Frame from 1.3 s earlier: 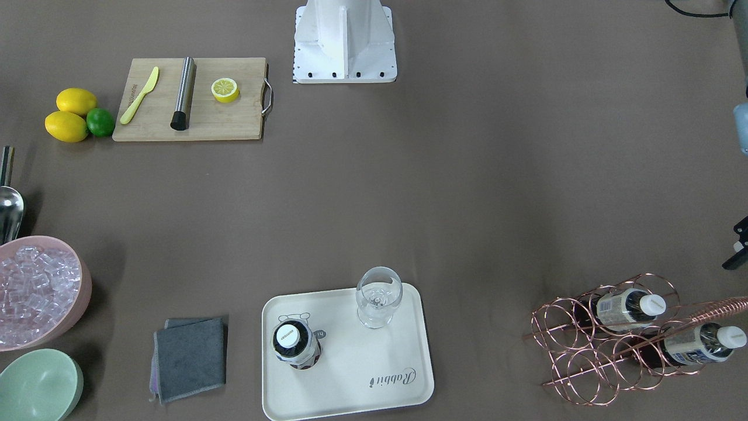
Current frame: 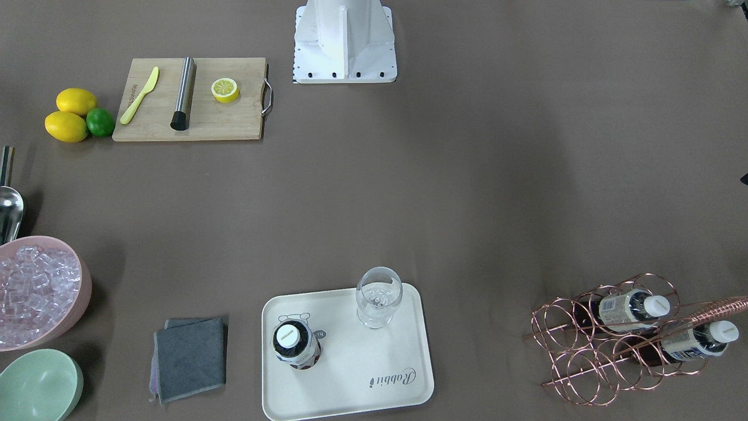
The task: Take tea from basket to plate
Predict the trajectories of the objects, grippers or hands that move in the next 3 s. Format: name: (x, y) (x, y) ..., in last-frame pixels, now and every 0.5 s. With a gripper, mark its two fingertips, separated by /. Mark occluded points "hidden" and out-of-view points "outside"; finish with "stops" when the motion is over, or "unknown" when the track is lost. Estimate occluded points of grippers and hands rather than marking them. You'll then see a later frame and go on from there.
robot's left gripper: outside outside/(746, 181) outside/(741, 165) outside outside outside outside

